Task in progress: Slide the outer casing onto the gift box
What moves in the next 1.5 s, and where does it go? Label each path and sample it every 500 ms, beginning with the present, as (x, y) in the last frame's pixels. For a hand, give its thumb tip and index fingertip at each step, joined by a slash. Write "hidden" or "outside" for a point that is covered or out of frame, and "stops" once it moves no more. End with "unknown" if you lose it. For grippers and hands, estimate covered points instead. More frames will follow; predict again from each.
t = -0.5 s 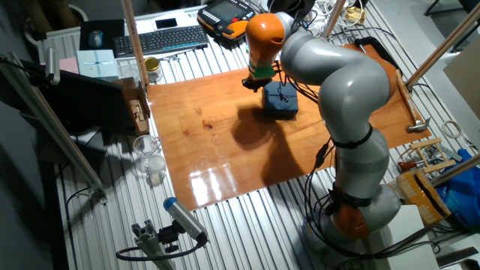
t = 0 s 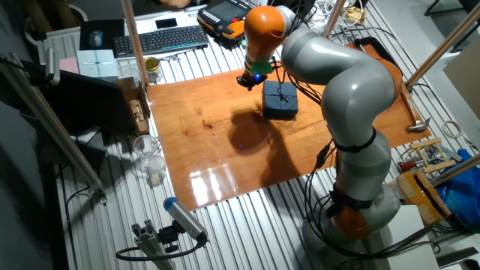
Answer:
human hand: (189, 2)/(185, 6) (188, 19)/(186, 28) (194, 21)/(192, 32) (194, 21)/(192, 32)

